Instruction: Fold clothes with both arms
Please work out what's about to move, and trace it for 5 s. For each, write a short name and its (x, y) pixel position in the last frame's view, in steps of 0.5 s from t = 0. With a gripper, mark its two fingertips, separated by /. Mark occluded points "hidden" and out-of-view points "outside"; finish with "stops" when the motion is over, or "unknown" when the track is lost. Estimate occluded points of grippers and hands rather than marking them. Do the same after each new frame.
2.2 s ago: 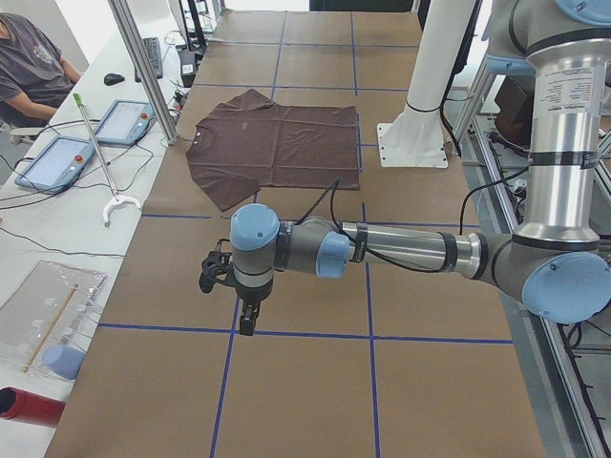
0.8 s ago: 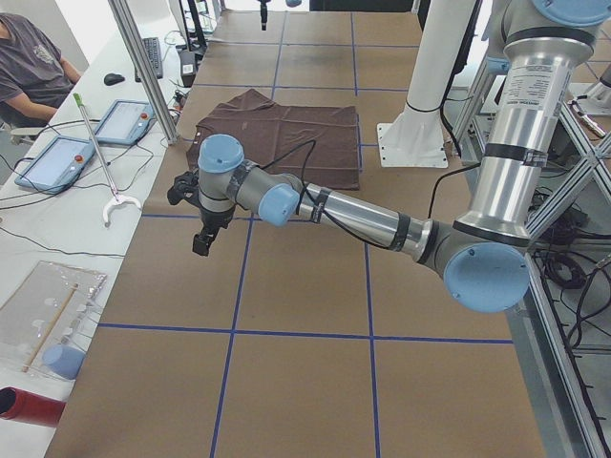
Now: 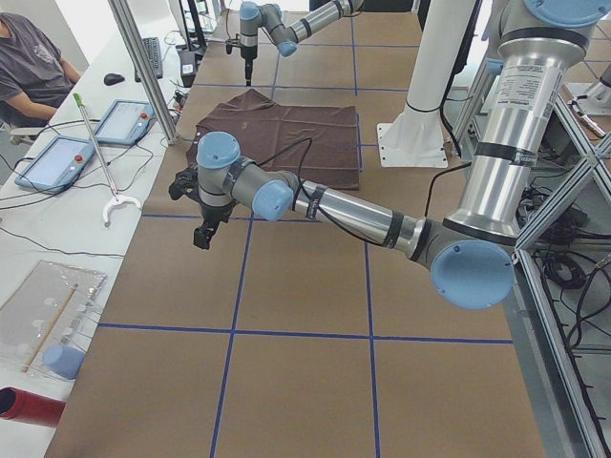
robot's left gripper: (206, 247)/(224, 223) (206, 247)/(224, 223) (206, 248)/(224, 224) (206, 248)/(224, 224) (206, 247)/(224, 223) (205, 247)/(223, 223) (203, 249)/(221, 225) (202, 250)/(220, 225) (197, 247)/(214, 222) (208, 218)/(216, 194) (230, 213)/(232, 192)
robot's right gripper: (250, 86)/(251, 77) (252, 93)/(253, 83) (253, 94)/(254, 84) (253, 95)/(254, 86) (253, 95)/(254, 90) (250, 93)/(250, 93) (240, 95)/(240, 95) (246, 120)/(245, 119) (246, 126)/(245, 118) (253, 98)/(255, 88) (270, 61)/(270, 53)

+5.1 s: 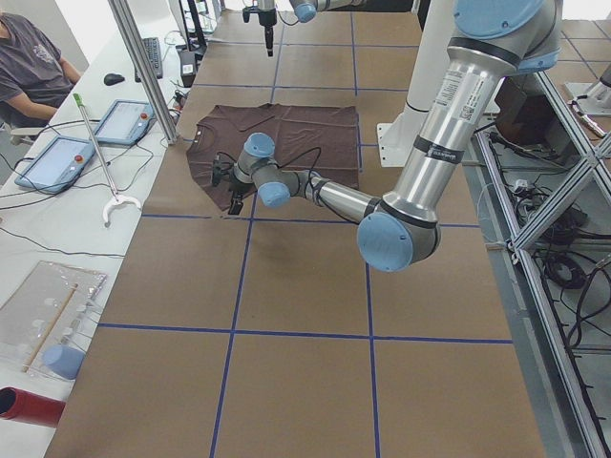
robot's left gripper: (230, 213)/(232, 192) (228, 214)/(228, 195) (224, 213)/(224, 196) (223, 208)/(223, 199) (223, 202)/(223, 199) (223, 174)/(223, 173) (233, 150)/(233, 149) (240, 149)/(240, 149) (245, 141)/(245, 125) (255, 137)/(256, 116) (243, 150)/(247, 130)
robot's right gripper: (271, 58)/(272, 50) (277, 50)/(277, 41) (277, 50)/(276, 41) (277, 50)/(276, 42) (277, 51)/(277, 42) (278, 51)/(277, 42) (278, 51)/(278, 42) (278, 51)/(278, 42) (278, 50)/(278, 42) (286, 43)/(287, 37) (293, 47)/(293, 40)

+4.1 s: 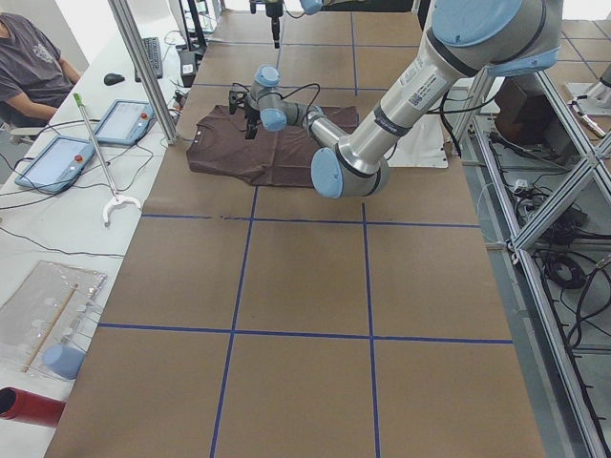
robot's left gripper: (248, 138)/(248, 121) (252, 140)/(254, 120) (244, 152)/(248, 131) (258, 153)/(262, 131) (264, 150)/(269, 129) (265, 153)/(270, 132) (264, 153)/(270, 133) (263, 154)/(269, 133) (262, 153)/(268, 133) (262, 153)/(268, 133) (291, 166)/(292, 146)
robot's right gripper: (278, 49)/(278, 41) (288, 44)/(289, 37) (293, 47)/(294, 40) (309, 57)/(310, 49) (332, 84)/(334, 75) (350, 104)/(352, 94) (355, 111)/(356, 101) (355, 112)/(357, 102) (356, 110)/(357, 108) (356, 107)/(356, 107) (355, 104)/(355, 104)

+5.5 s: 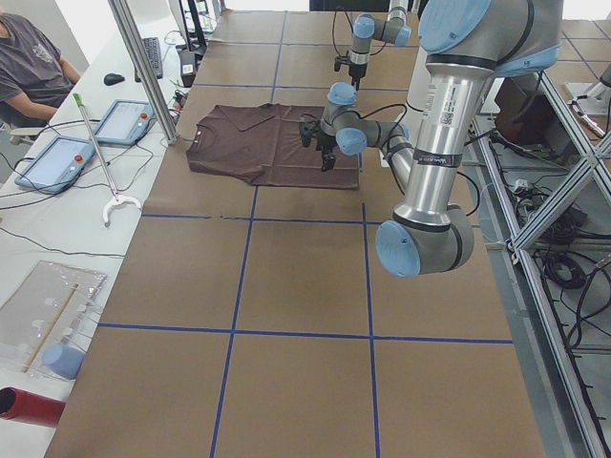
robot's left gripper: (335, 174)/(328, 156) (354, 184)/(344, 168) (357, 191)/(348, 177) (355, 191)/(349, 181) (353, 188)/(351, 185) (355, 190)/(351, 184) (359, 195)/(349, 180) (359, 195)/(350, 182) (356, 191)/(353, 187) (356, 182)/(356, 181) (358, 169)/(358, 169)
robot's right gripper: (352, 103)/(352, 102) (350, 102)/(350, 102) (350, 102)/(350, 102) (349, 101)/(350, 101) (349, 101)/(349, 100) (349, 100)/(349, 100) (349, 100)/(349, 100) (348, 100)/(348, 100) (348, 99)/(348, 99) (347, 97)/(347, 97) (353, 87)/(353, 87)

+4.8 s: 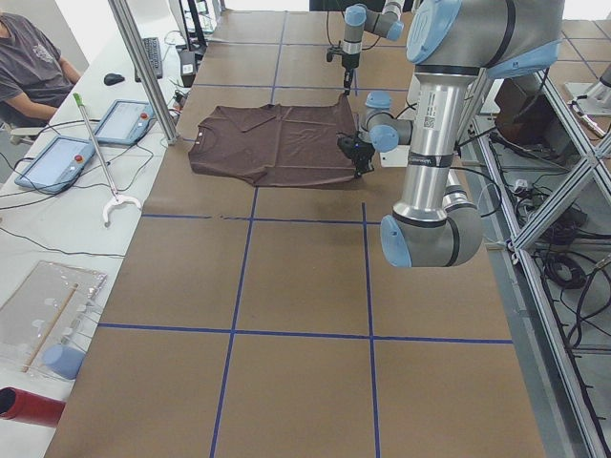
dark brown T-shirt: (277, 144) (293, 141) (307, 138) (297, 139) (288, 140) (281, 140) (276, 141) stops
robot's left gripper: (357, 175)/(357, 175) (364, 161)/(364, 160) (389, 147)/(389, 147) (367, 137)/(367, 137) (327, 144)/(327, 144) (288, 154)/(288, 154) (257, 159)/(257, 158) (242, 165)/(242, 164) (240, 167)/(240, 167) (240, 164)/(240, 164) (240, 167)/(240, 156)
robot's right gripper: (349, 94)/(349, 93) (362, 79)/(362, 79) (372, 73)/(372, 73) (349, 72)/(349, 72) (312, 73)/(312, 73) (285, 80)/(285, 80) (265, 82)/(265, 82) (255, 86)/(255, 86) (254, 87)/(254, 87) (254, 88)/(254, 87) (253, 89)/(258, 85)

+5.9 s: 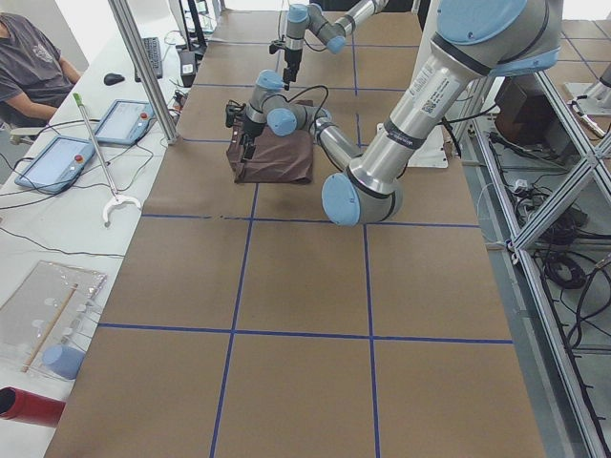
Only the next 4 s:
dark brown T-shirt: (272, 142) (272, 142) (272, 142) (272, 142) (290, 133) (308, 129) (326, 126) (336, 124) (336, 124)
robot's left gripper: (244, 161)/(243, 144) (245, 161)/(243, 144) (245, 161)/(243, 145) (245, 160)/(243, 144) (245, 159)/(243, 143) (247, 156)/(246, 138) (261, 153)/(260, 136) (309, 158)/(304, 143) (330, 165)/(324, 152)
robot's right gripper: (299, 94)/(305, 86) (303, 105)/(308, 96) (302, 109)/(306, 101) (306, 106)/(306, 105) (327, 100)/(327, 100) (371, 92)/(371, 92) (386, 90)/(387, 88) (353, 80)/(357, 74) (339, 73)/(344, 69)

